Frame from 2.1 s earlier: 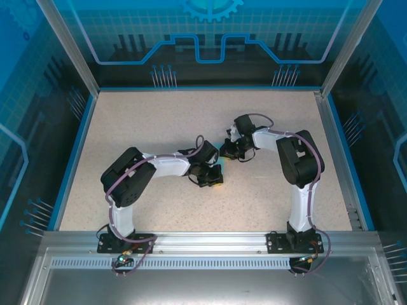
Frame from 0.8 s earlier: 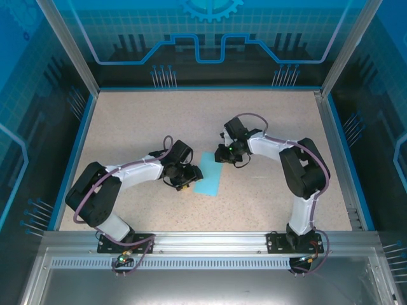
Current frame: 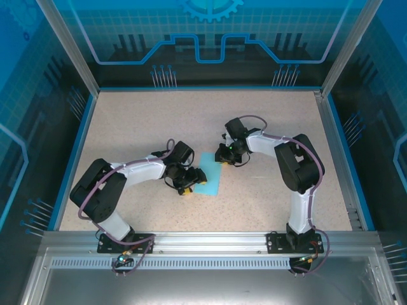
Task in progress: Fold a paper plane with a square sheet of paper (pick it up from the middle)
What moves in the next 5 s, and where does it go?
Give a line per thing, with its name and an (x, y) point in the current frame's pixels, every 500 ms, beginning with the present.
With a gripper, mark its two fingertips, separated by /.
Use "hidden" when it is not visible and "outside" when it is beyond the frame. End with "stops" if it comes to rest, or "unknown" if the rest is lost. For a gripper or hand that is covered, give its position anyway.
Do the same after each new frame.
robot's left gripper: (191, 191)/(204, 184) (193, 191)/(204, 185) (198, 189)/(208, 183) (205, 182)/(214, 177) (210, 181)/(218, 175) (210, 178)/(215, 176) (210, 178)/(214, 175) (210, 178)/(213, 176) stops
robot's right gripper: (217, 161)/(221, 162) (217, 162)/(221, 163) (217, 162)/(221, 163) (217, 162)/(221, 163) (217, 161)/(221, 162) (221, 165)/(228, 167) (219, 175)/(225, 177) (218, 177)/(221, 178) stops

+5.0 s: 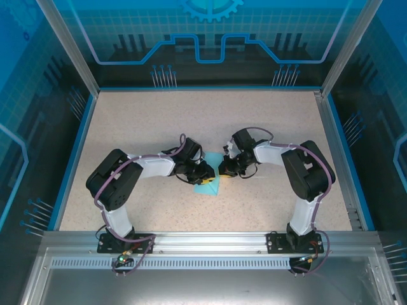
robot's left gripper: (211, 181)/(214, 179) (212, 182)/(216, 180) (212, 182)/(216, 180) (212, 183)/(215, 182) (212, 184)/(214, 183) (212, 184)/(214, 183) (212, 184)/(214, 183) (211, 176)/(213, 175) (207, 178)/(209, 177) (204, 177)/(206, 175) (199, 173)/(201, 171)

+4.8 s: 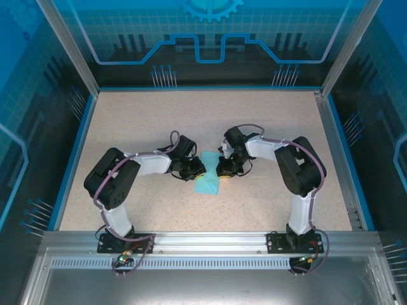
robot's left gripper: (201, 174)/(203, 173) (195, 168)/(198, 167) (207, 171)/(208, 170) (205, 176)/(206, 176) stops
robot's right gripper: (219, 178)/(220, 178) (219, 178)/(220, 178) (219, 178)/(220, 178) (218, 176)/(220, 177) (210, 180)/(212, 179) (211, 188)/(213, 188) (212, 190)/(214, 190) (213, 191)/(215, 191) (217, 194)/(218, 194) (211, 186)/(212, 186) (214, 191)/(216, 190)

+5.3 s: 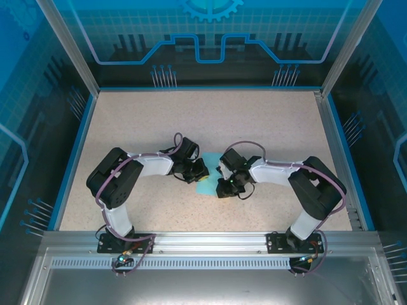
robot's left gripper: (206, 177)/(207, 177) (206, 177)/(207, 177) (208, 177)/(209, 177) (213, 183)/(213, 183) (212, 184)/(212, 184) (211, 183)/(212, 183) (207, 178)/(207, 178) (200, 171)/(200, 171) (188, 163)/(194, 160) (193, 173)/(200, 168) (198, 176)/(205, 172)
robot's right gripper: (219, 196)/(221, 196) (215, 188)/(217, 188) (217, 191)/(219, 191) (217, 191)/(218, 191) (218, 191)/(219, 191) (219, 193)/(220, 193) (219, 193)/(220, 193) (219, 193)/(220, 193) (216, 171)/(224, 171) (220, 171)/(227, 172) (220, 174)/(222, 174)

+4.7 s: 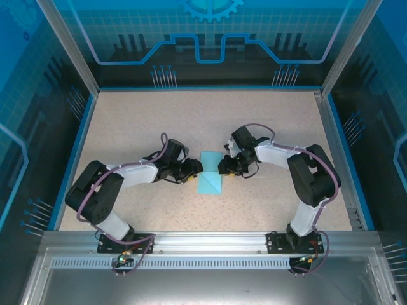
light blue paper sheet: (211, 173) (211, 173) (211, 173) (211, 173) (207, 167) (189, 144) (172, 145) (187, 151) (199, 156) (202, 158) (203, 161)
robot's left gripper: (196, 175)/(202, 171) (199, 177)/(205, 173) (203, 179)/(208, 176) (207, 174)/(210, 172) (206, 170)/(206, 170) (189, 145)/(189, 145) (182, 147)/(183, 147) (198, 160)/(199, 161) (205, 158)/(219, 161) (174, 154)/(194, 147) (151, 165)/(169, 152)
robot's right gripper: (220, 173)/(225, 174) (220, 173)/(221, 173) (222, 173)/(223, 174) (222, 174)/(224, 174) (227, 160)/(243, 162) (244, 156)/(265, 161) (254, 159)/(275, 166) (262, 162)/(283, 171) (260, 163)/(280, 173) (222, 153)/(242, 156) (182, 156)/(194, 155)

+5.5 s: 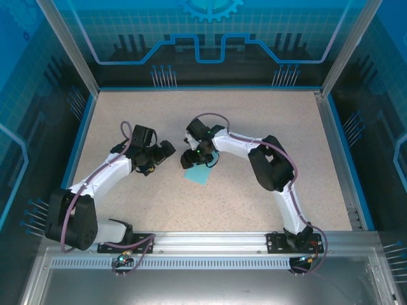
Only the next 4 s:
light blue paper sheet: (203, 164) (213, 166) (219, 166) stops
robot's left gripper: (154, 166)/(171, 152) (163, 166)/(179, 154) (201, 162)/(210, 157) (209, 163)/(216, 159) (209, 165)/(216, 161) (209, 168)/(215, 165) stops
robot's right gripper: (186, 168)/(197, 165) (205, 176)/(216, 171) (224, 166)/(237, 168) (226, 180)/(237, 183) (227, 182)/(231, 184) (225, 179)/(227, 179) (216, 171)/(217, 171) (220, 176)/(224, 177) (225, 181)/(227, 181)

